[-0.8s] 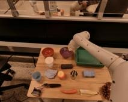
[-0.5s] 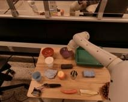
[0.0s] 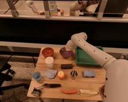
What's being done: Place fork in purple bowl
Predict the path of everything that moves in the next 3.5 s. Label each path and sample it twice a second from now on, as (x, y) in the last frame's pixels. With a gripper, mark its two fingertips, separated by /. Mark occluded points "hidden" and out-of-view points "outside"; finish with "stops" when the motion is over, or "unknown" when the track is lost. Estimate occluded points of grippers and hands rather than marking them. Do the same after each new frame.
clear plastic fork: (65, 49) (66, 49) (66, 49) (67, 49) (67, 50) (67, 51) (68, 52) (68, 52)
robot's right gripper: (66, 49)/(66, 48) (66, 49)/(66, 48) (67, 48)/(67, 48) (68, 48)/(68, 47) (68, 50)/(67, 47) (70, 53)/(66, 45) (70, 54)/(66, 45) (71, 55)/(66, 45)

